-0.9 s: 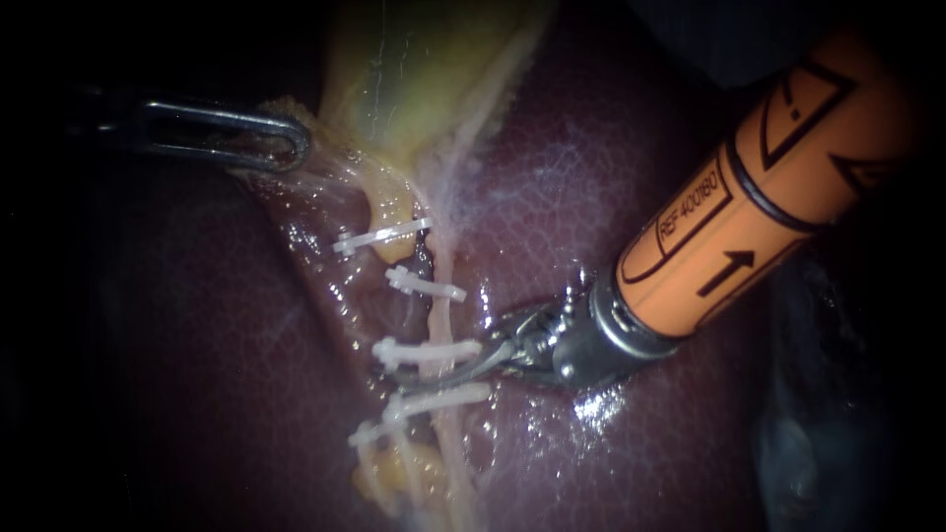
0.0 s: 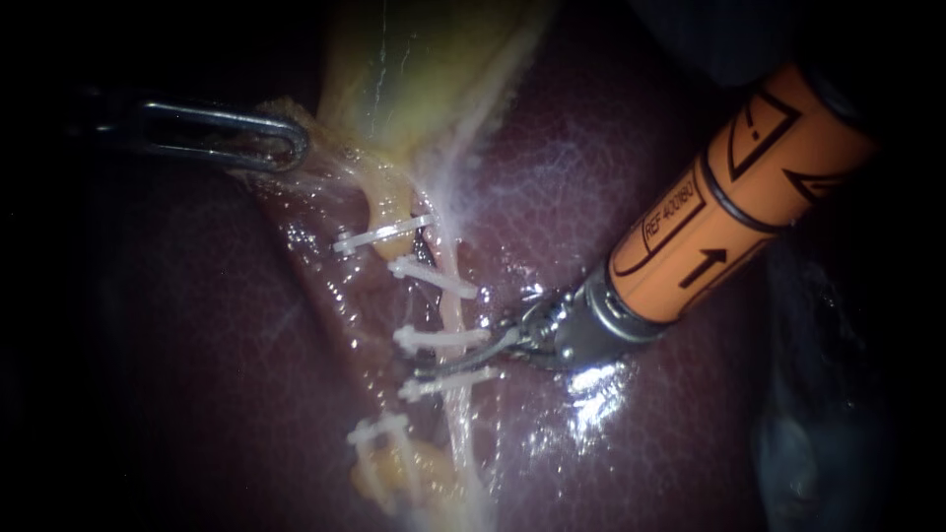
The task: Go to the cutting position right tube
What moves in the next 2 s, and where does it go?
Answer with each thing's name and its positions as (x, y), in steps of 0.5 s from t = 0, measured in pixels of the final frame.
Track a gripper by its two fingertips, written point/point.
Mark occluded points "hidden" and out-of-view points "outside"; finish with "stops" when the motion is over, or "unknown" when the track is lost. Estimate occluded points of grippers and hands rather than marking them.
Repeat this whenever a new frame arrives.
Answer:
pale pink tube: (454, 356) (449, 358) (443, 360) (438, 362) (432, 364)
white surgical clip: (432, 278) (425, 281) (419, 284) (413, 287) (411, 290)
white surgical clip: (440, 338) (435, 345) (430, 351) (424, 355) (415, 352)
white surgical clip: (446, 384) (443, 391) (440, 397) stops
right gripper: (399, 371)/(396, 362) (390, 359)/(383, 339) (381, 348)/(371, 317) (370, 338)/(355, 298) (352, 335)/(325, 293)

